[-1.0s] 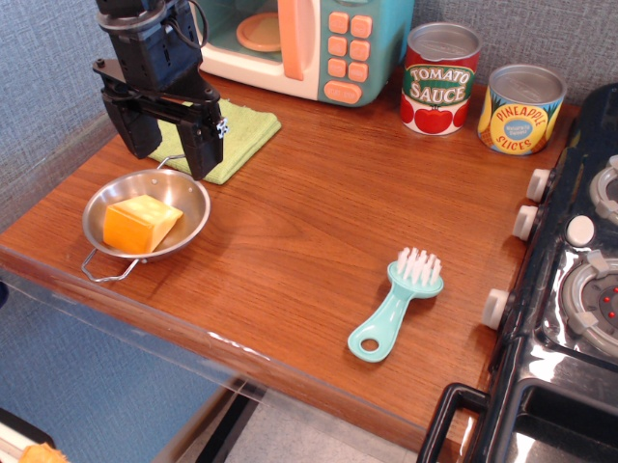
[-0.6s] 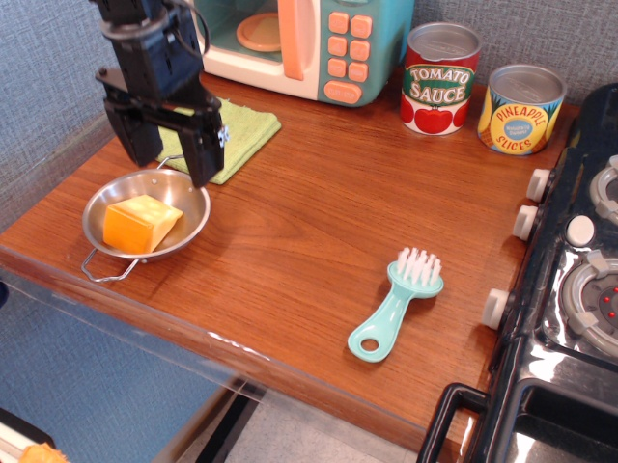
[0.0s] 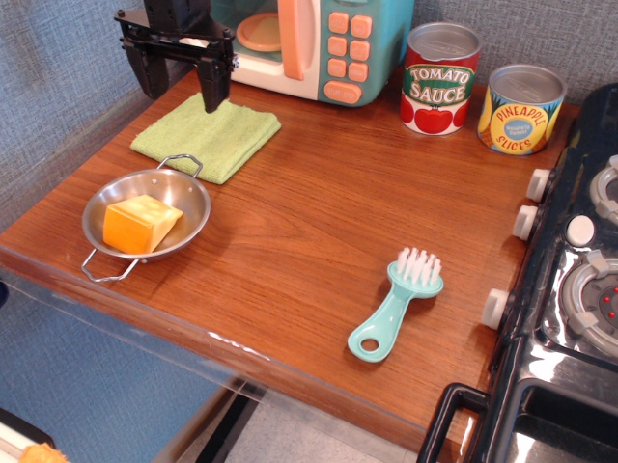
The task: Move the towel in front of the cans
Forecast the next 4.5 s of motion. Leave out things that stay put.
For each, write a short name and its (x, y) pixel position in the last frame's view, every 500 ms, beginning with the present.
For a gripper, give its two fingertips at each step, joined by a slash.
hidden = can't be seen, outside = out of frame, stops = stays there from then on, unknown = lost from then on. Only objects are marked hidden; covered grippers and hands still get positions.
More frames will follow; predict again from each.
green towel: (208, 136) (208, 136) (208, 136) (210, 136) (222, 136) (327, 157) (428, 192) (433, 197) (433, 203) (433, 203)
black robot gripper: (155, 96)/(212, 111) (151, 109)/(204, 121) (155, 140)/(207, 150) (159, 146)/(208, 157) (172, 146)/(222, 156) (274, 161)/(327, 174) (370, 193)/(429, 212) (377, 190)/(443, 204) (373, 129)/(446, 151) (342, 138)/(412, 162)

